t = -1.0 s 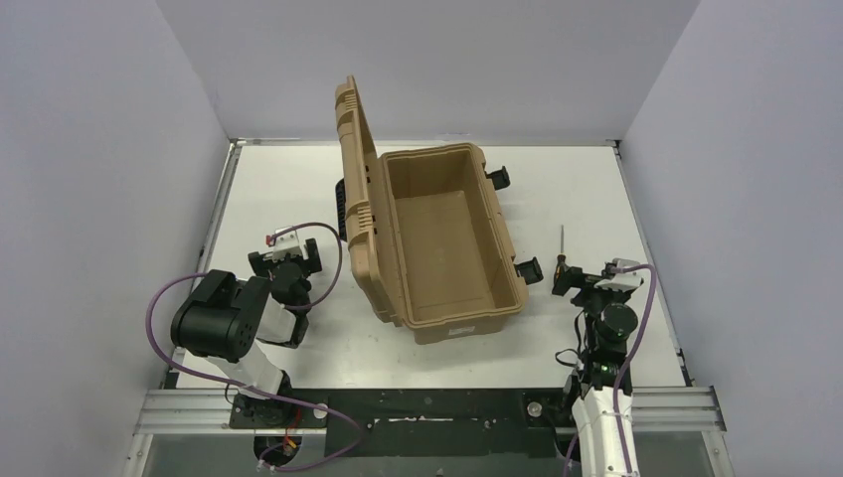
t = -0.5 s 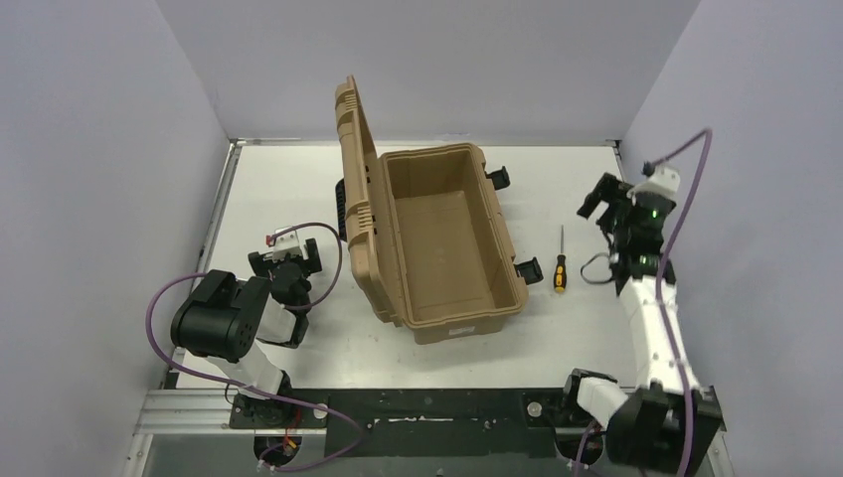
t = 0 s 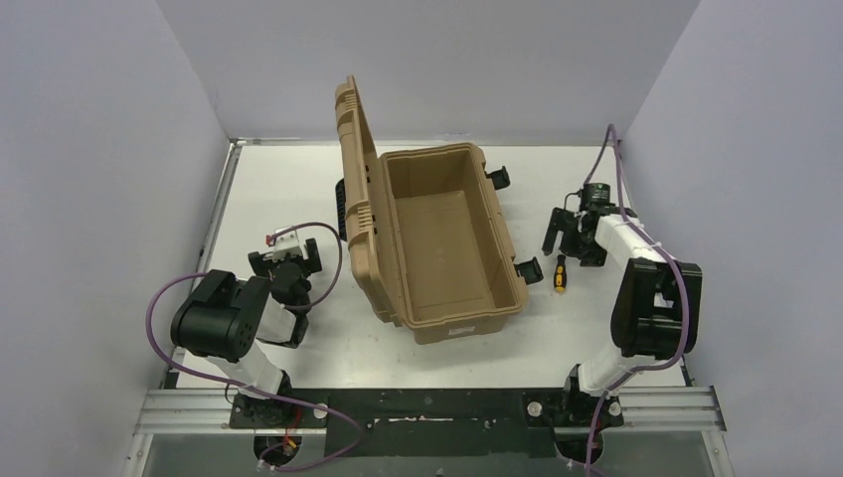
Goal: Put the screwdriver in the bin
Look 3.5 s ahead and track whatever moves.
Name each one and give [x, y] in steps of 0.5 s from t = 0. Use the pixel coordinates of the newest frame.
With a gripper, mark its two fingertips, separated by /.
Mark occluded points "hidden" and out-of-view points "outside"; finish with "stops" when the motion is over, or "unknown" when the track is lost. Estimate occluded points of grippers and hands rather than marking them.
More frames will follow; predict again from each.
yellow and black screwdriver: [560, 262] [560, 262] [513, 161] [450, 174] [444, 229] [441, 252] stops
right gripper: [547, 253]/[580, 258] [554, 267]/[565, 269] [508, 178]/[519, 181] [447, 194]/[458, 194] [440, 242]/[452, 241] [426, 255]/[462, 251] [436, 213]/[478, 211] [520, 203]/[561, 209]

